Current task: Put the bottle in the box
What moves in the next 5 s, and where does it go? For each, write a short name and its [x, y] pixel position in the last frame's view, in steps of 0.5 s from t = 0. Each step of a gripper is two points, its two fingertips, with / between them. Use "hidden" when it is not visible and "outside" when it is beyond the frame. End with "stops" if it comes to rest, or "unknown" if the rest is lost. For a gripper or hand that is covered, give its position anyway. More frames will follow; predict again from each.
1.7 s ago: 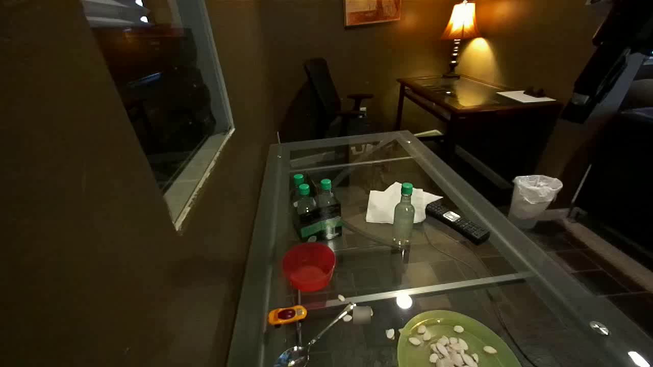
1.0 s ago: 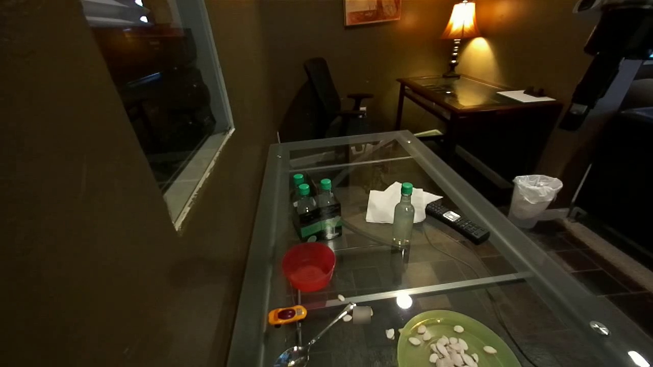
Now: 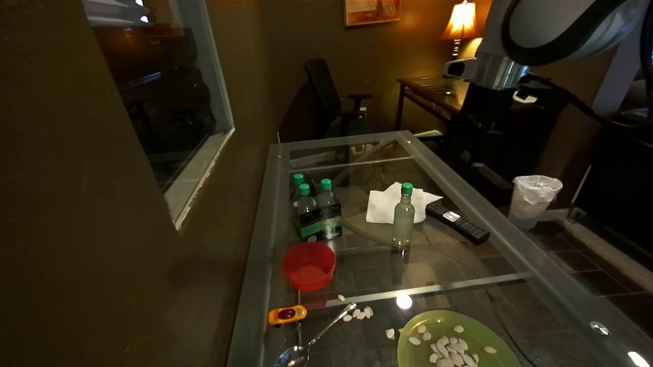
gripper: [457, 155]/[470, 174] [436, 158]/[449, 179] [428, 165]/[442, 186] [423, 182]/[443, 201] [419, 192]/[442, 211] [407, 198]/[430, 216] [404, 207]/[420, 220] [402, 209]/[414, 219] [401, 207]/[413, 217] [400, 206]/[414, 217] [400, 202]/[418, 217]

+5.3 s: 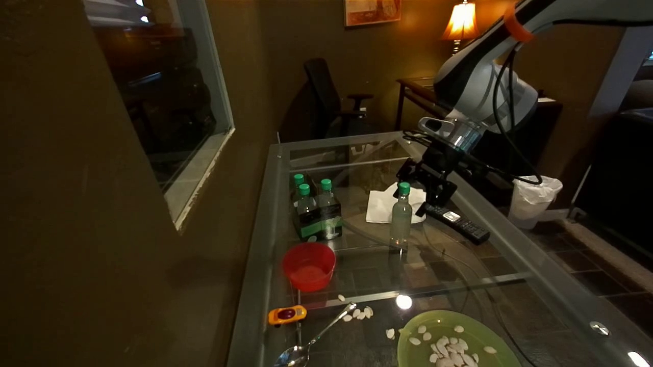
clear bottle with green cap: [401, 216] [401, 216] [398, 213] [378, 184] [365, 154] [360, 156] [336, 152] [322, 158] [323, 174] [325, 186] [325, 196]
gripper: [398, 200]/[419, 216] [393, 201]/[414, 217] [394, 209]/[406, 220] [374, 181]/[385, 192] [360, 145]/[368, 155] [359, 151]/[366, 161] [335, 149]/[342, 159] [319, 154]/[327, 163] [320, 171]/[328, 180] [321, 186]/[331, 194] [322, 191]/[335, 200]

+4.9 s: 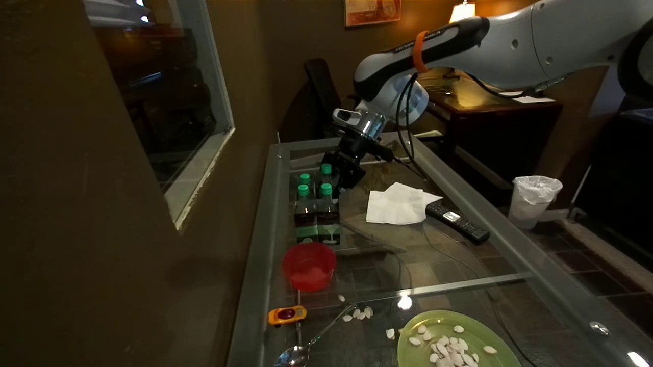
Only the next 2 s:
gripper: [323, 192]/[335, 200] [317, 179]/[338, 192] [326, 152]/[345, 165] [348, 124]/[362, 138] [351, 129]/[353, 147]

